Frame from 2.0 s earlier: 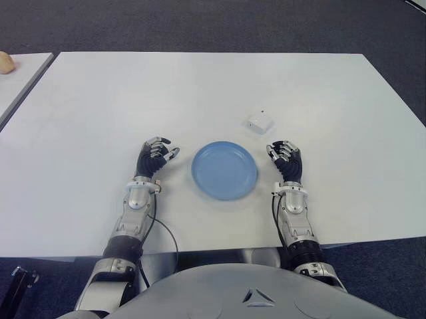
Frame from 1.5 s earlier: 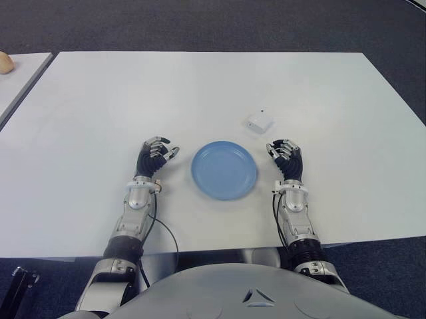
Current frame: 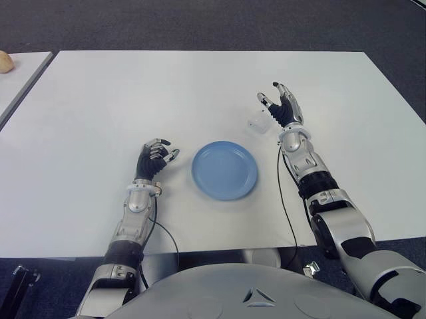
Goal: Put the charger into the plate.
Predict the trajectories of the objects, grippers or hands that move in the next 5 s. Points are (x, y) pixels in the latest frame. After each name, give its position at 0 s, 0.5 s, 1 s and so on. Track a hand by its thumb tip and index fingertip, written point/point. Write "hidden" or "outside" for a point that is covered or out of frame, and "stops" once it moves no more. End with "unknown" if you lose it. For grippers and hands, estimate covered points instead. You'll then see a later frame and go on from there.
right robot hand: (259, 94)/(274, 84) (255, 103)/(269, 93) (252, 111)/(265, 102) (252, 117)/(267, 107) (253, 124)/(268, 113) (253, 124)/(270, 114) (254, 125)/(272, 115) (256, 128)/(273, 115) (254, 126)/(272, 116) (253, 124)/(271, 117) (252, 121)/(270, 115)

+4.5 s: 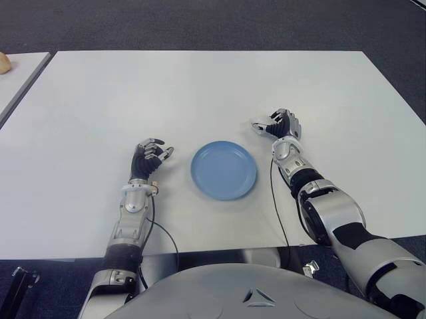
white charger: (264, 124) (264, 122) (263, 116) (262, 104) (243, 112) (225, 127) (218, 149) (218, 161) stops
right robot hand: (253, 124)/(271, 117) (252, 121)/(270, 115) (252, 116)/(270, 111) (254, 105)/(272, 97) (238, 117)/(253, 102) (222, 135)/(234, 116) (216, 156)/(224, 136) (215, 166)/(223, 148) (216, 167)/(224, 148) (218, 168)/(225, 148) (216, 169)/(223, 131)

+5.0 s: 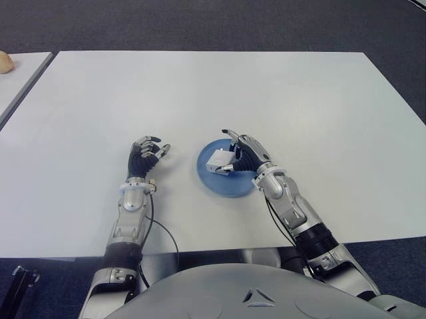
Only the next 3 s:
white charger: (221, 161) (220, 173) stops
right robot hand: (216, 169)/(223, 131) (214, 162)/(222, 126) (216, 157)/(223, 121) (228, 147)/(247, 113) (243, 138)/(267, 110) (265, 134)/(276, 122) (270, 134)/(275, 128)

